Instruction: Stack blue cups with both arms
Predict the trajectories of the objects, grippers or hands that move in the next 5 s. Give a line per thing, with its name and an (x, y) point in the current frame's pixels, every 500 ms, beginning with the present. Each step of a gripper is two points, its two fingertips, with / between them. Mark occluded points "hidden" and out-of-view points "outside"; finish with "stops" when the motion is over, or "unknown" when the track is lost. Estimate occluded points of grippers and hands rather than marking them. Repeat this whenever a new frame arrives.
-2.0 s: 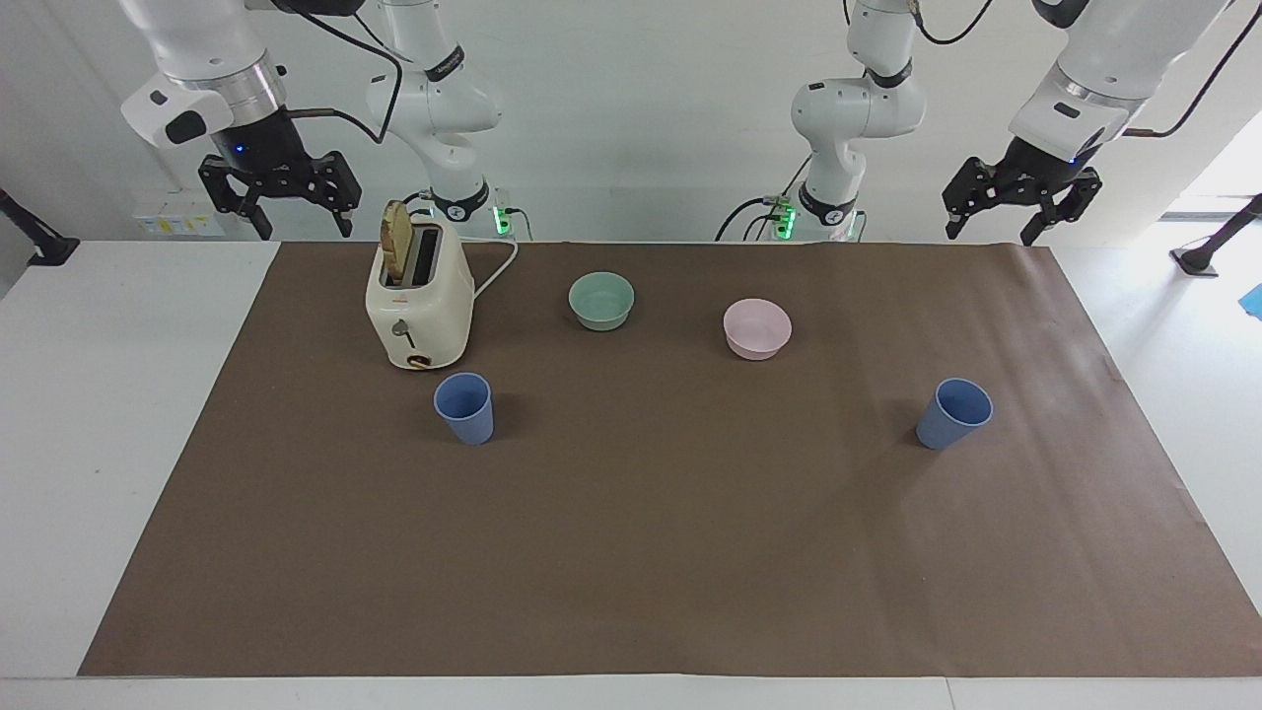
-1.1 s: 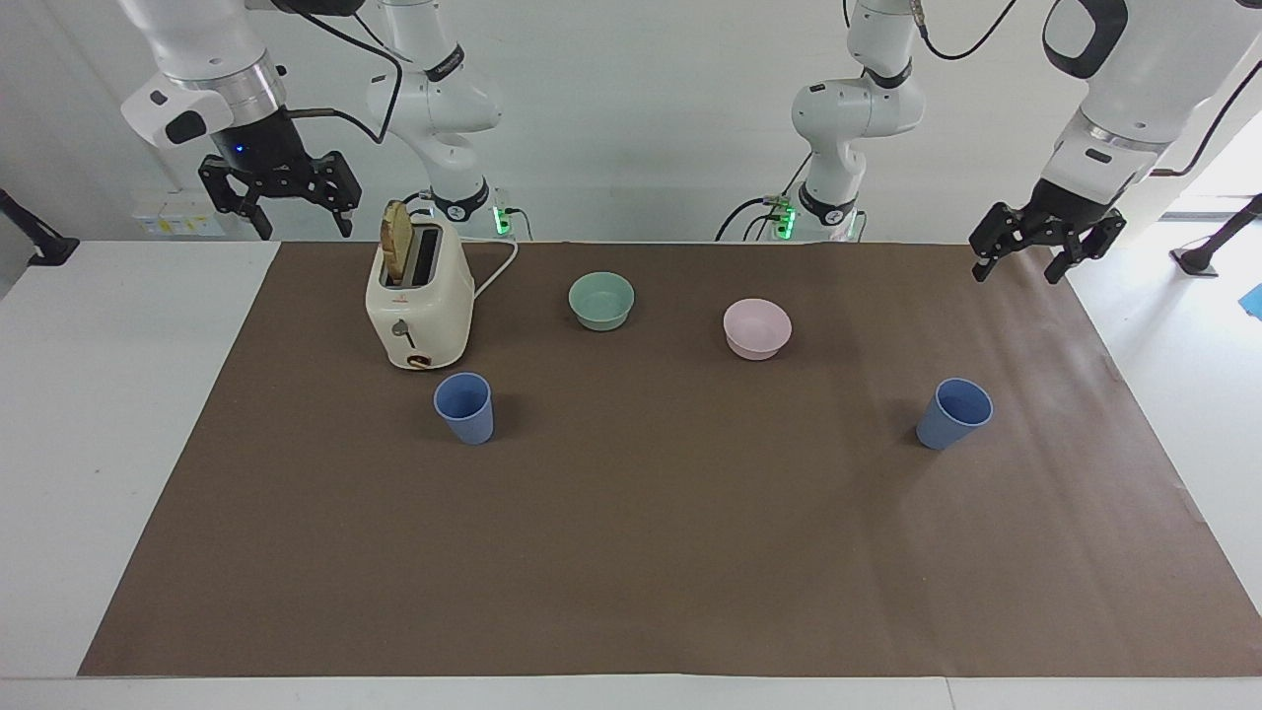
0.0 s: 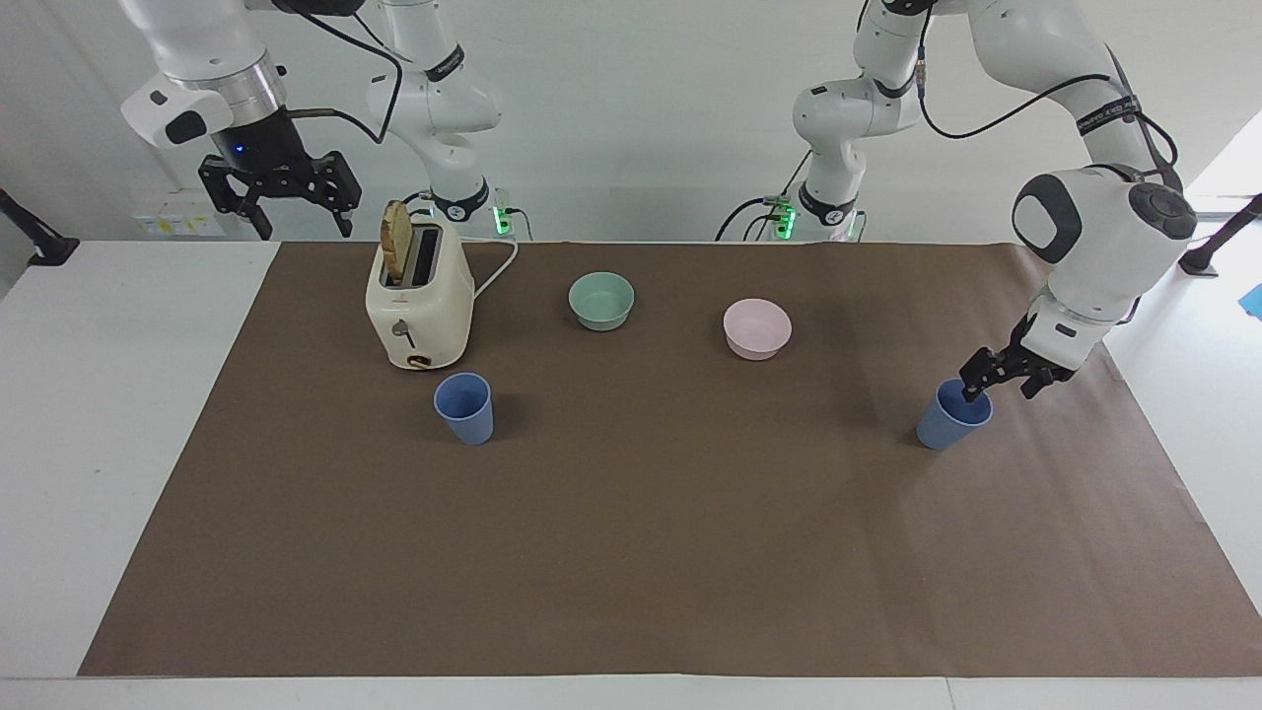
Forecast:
blue cup: (954, 414) (954, 414) (952, 414) (960, 420) (816, 406) (732, 401) (682, 405) stops
robot's left gripper: (971, 400)/(1026, 395) (968, 406)/(1020, 401) (975, 413)/(984, 412) (994, 416)/(997, 415) (846, 402)/(849, 402) (752, 397)/(755, 397) (702, 403)/(704, 403) (704, 407)/(706, 407) (718, 406)/(753, 403) (828, 367)/(889, 363) (910, 339)/(973, 341)
robot's right gripper: (270, 235)/(345, 233) (270, 235)/(345, 233) (270, 235)/(345, 233) (270, 235)/(345, 233) (270, 235)/(345, 233) (270, 235)/(345, 233) (270, 235)/(345, 233) (270, 235)/(345, 233) (281, 229)/(354, 226) (288, 222)/(361, 218) (342, 299)/(408, 291)

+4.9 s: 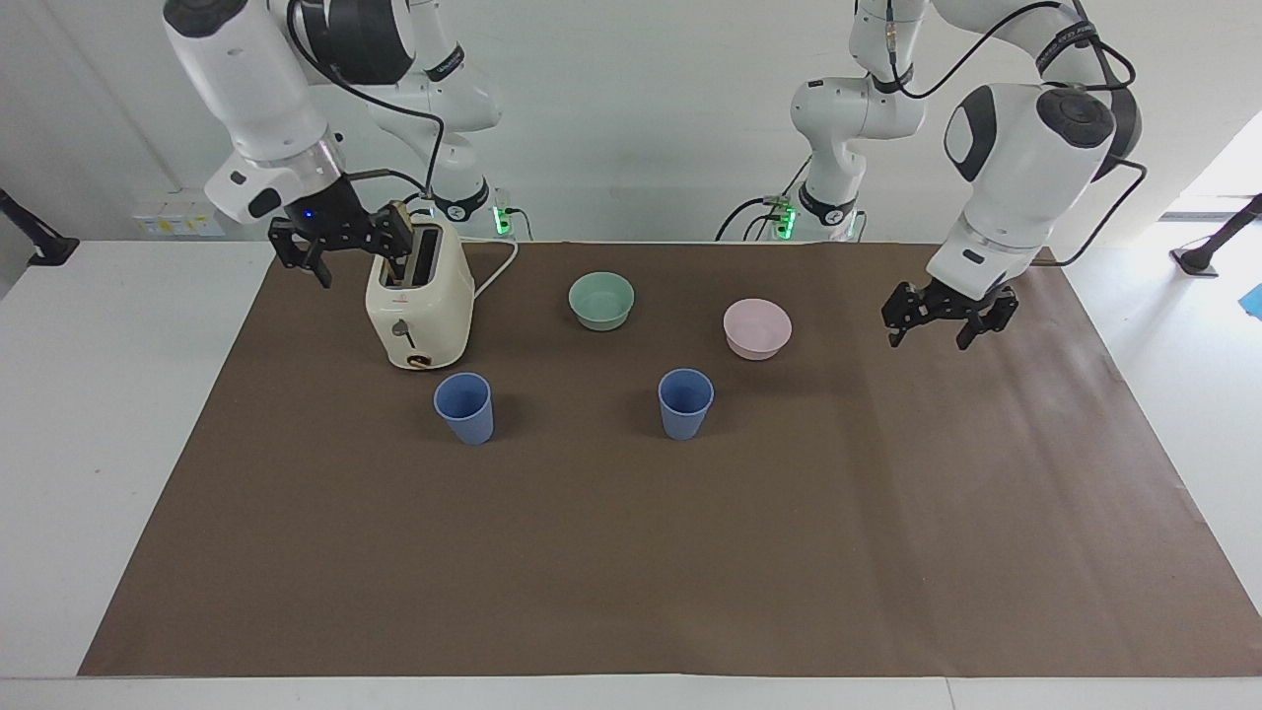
blue cup: (463, 408) (463, 408) (463, 408) (463, 408) (462, 400) (503, 366) (613, 336) (689, 346) (694, 354) (690, 360) (685, 367)
robot's left gripper: (898, 343)/(961, 345) (934, 293)/(1002, 296) (953, 235)/(1026, 239) (957, 223)/(1030, 227) stops
robot's right gripper: (331, 284)/(399, 277) (380, 376)/(440, 368) (401, 396)/(458, 388) (423, 400)/(454, 395) (436, 400)/(440, 399) (466, 362)/(470, 362) (582, 331)/(586, 330) (660, 339)/(663, 338) (669, 356)/(673, 355) (661, 355)/(664, 354) (655, 360)/(658, 359)

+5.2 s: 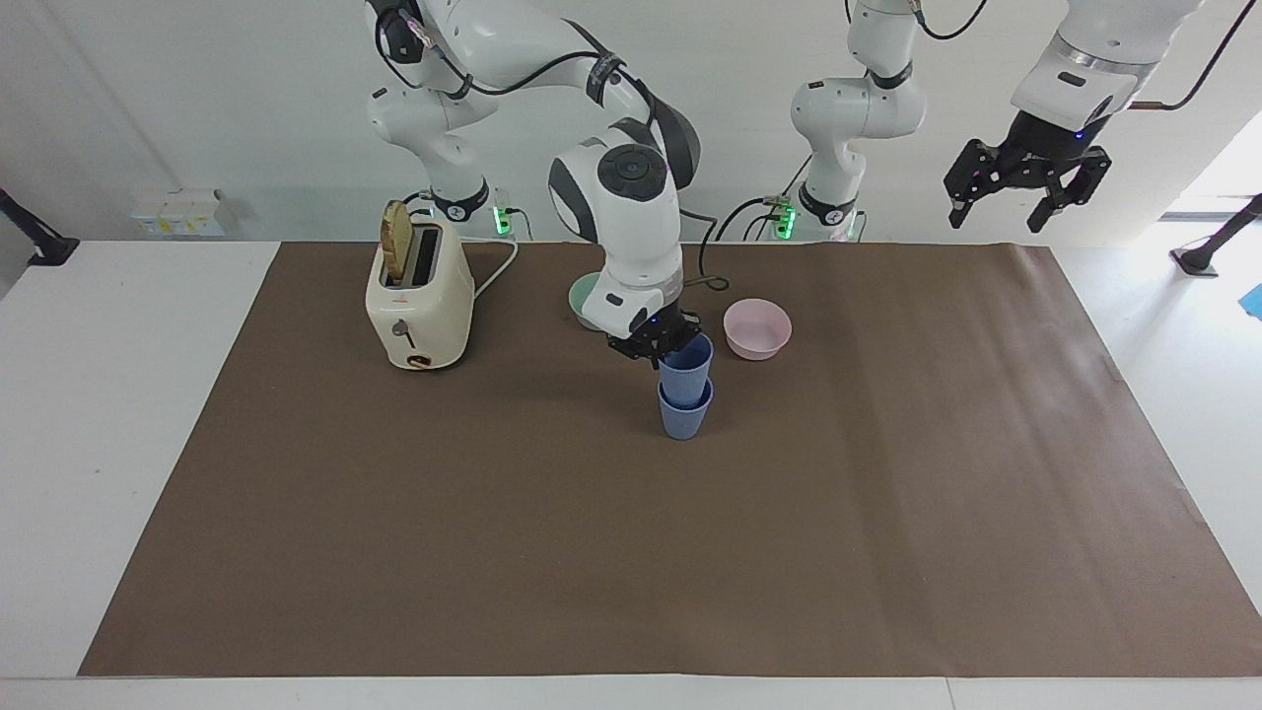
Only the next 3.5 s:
blue cup: (684, 369) (684, 382) (684, 394) stops
robot's right gripper: (655, 365)/(658, 364) (654, 378)/(657, 377) (632, 379)/(677, 372) (596, 366)/(657, 359) (439, 313)/(509, 310) (317, 267)/(393, 268) (251, 235)/(328, 239) (272, 246)/(347, 248)

